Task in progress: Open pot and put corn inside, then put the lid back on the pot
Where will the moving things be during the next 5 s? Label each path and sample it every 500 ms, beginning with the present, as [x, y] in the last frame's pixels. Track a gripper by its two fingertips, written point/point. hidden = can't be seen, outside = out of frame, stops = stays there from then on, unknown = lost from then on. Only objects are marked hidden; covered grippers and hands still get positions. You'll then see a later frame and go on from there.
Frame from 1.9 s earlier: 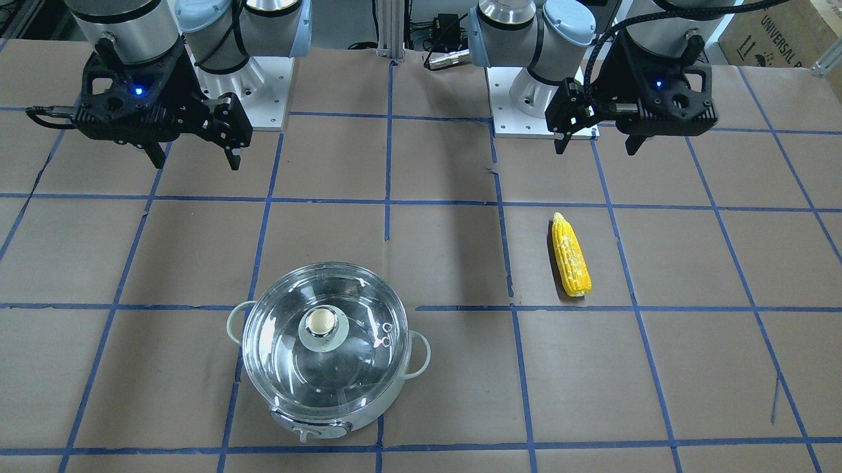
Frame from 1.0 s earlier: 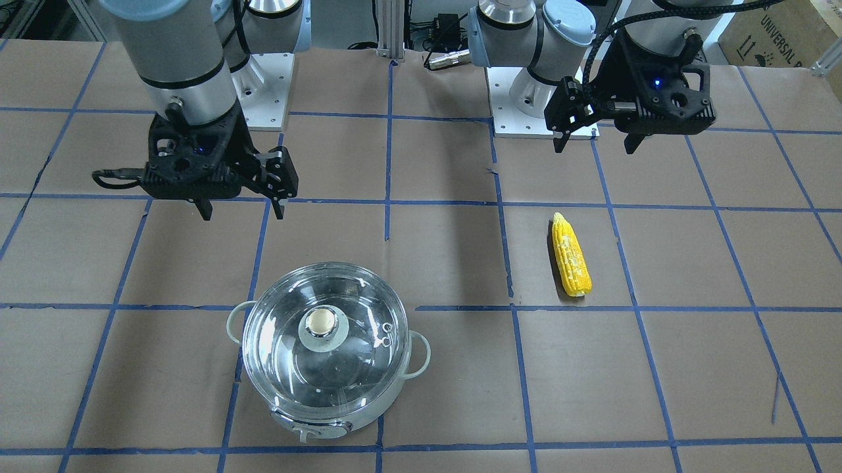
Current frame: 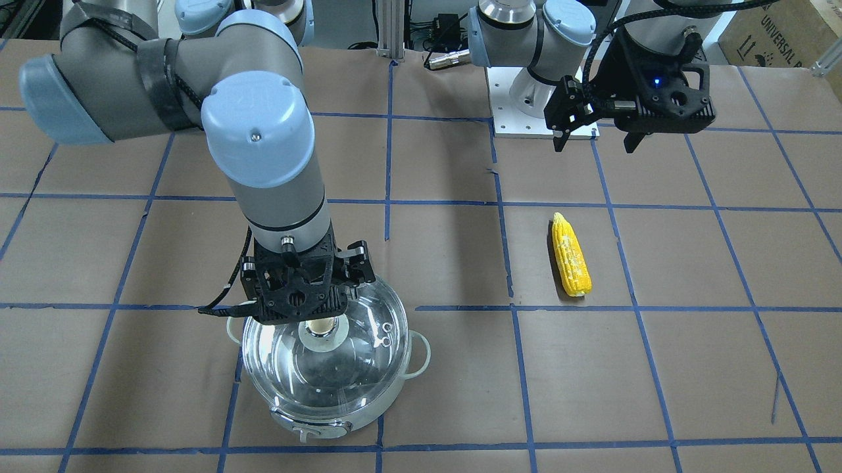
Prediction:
glass pot lid: [325, 335] [325, 335] [325, 335] [324, 334] [315, 331] [292, 320] [184, 271] [150, 202] [165, 178] [182, 164] [184, 165]
yellow corn cob: [570, 256] [570, 256] [570, 256] [570, 256] [570, 256] [570, 256] [570, 256] [570, 256] [570, 257] [570, 259] [545, 273]
robot's left gripper: [624, 149]/[559, 148] [624, 149]/[559, 147] [623, 149]/[559, 148] [623, 149]/[559, 148] [623, 149]/[559, 148] [622, 150]/[558, 148] [609, 214]/[556, 211] [595, 248]/[550, 246] [587, 259]/[547, 256] [574, 264]/[553, 263] [553, 280]/[532, 277]
robot's right gripper: [348, 295]/[281, 304] [349, 303]/[287, 311] [351, 322]/[288, 330] [348, 323]/[292, 330] [336, 325]/[303, 329] [311, 305]/[273, 309] [196, 259]/[149, 264] [158, 173]/[110, 177] [175, 137]/[131, 139] [193, 135]/[153, 136] [194, 137]/[155, 138]

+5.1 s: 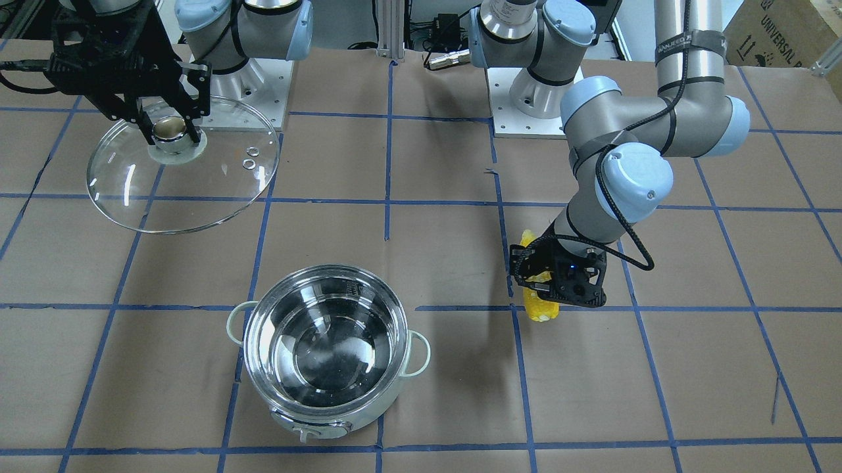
glass pot lid: [184, 166] [184, 166] [184, 166] [184, 166] [185, 166] [196, 180] [221, 212] [245, 245] [279, 278] [314, 311] [328, 328]
yellow corn cob: [537, 277] [440, 301] [397, 322] [362, 342] [348, 350] stops
robot's left gripper: [540, 285]/[518, 281] [451, 304]/[432, 302] [372, 332]/[356, 331] [356, 338]/[328, 336] [413, 328]/[353, 324] [547, 264]/[485, 253] [615, 149]/[551, 144] [603, 148]/[540, 141] [615, 153]/[550, 148] stops
robot's right gripper: [194, 138]/[155, 139] [195, 139]/[155, 140] [194, 139]/[155, 140] [194, 139]/[155, 140] [194, 138]/[154, 139] [199, 139]/[160, 141] [211, 168]/[173, 169] [248, 220]/[211, 222] [307, 261]/[271, 262] [337, 296]/[302, 296] [343, 322]/[309, 323]

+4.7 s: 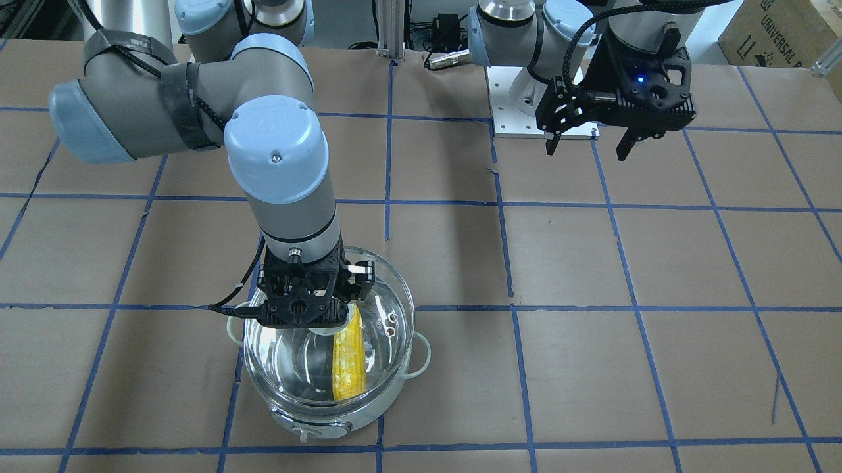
glass pot lid: [329, 325] [327, 331] stops
robot's right gripper: [341, 308]/[307, 309] [345, 330]/[311, 331] [341, 336]/[307, 338] [337, 337]/[303, 339] [338, 333]/[304, 334] [338, 331]/[304, 333] [335, 329]/[301, 330] stops

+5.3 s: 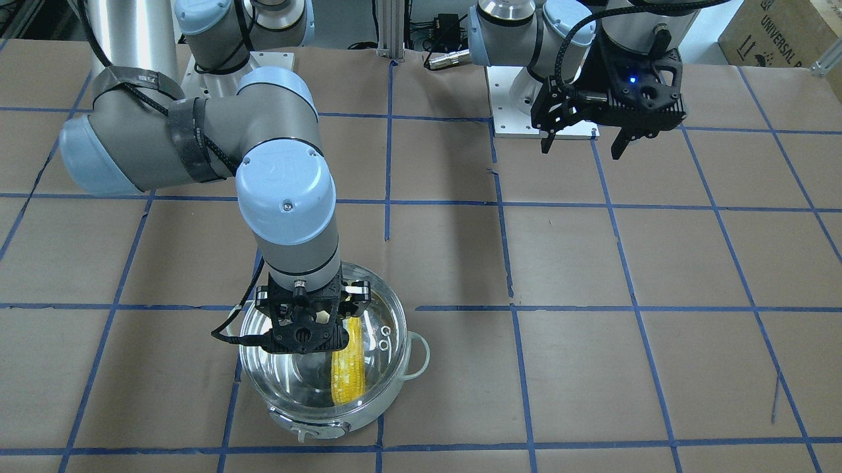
robot's right gripper: [335, 324]/[301, 325] [336, 326]/[302, 327] [339, 326]/[303, 328] [338, 332]/[272, 333] [275, 301]/[198, 297] [215, 235]/[134, 228] [232, 149]/[159, 144] [235, 147]/[163, 143] [235, 162]/[164, 158] stops

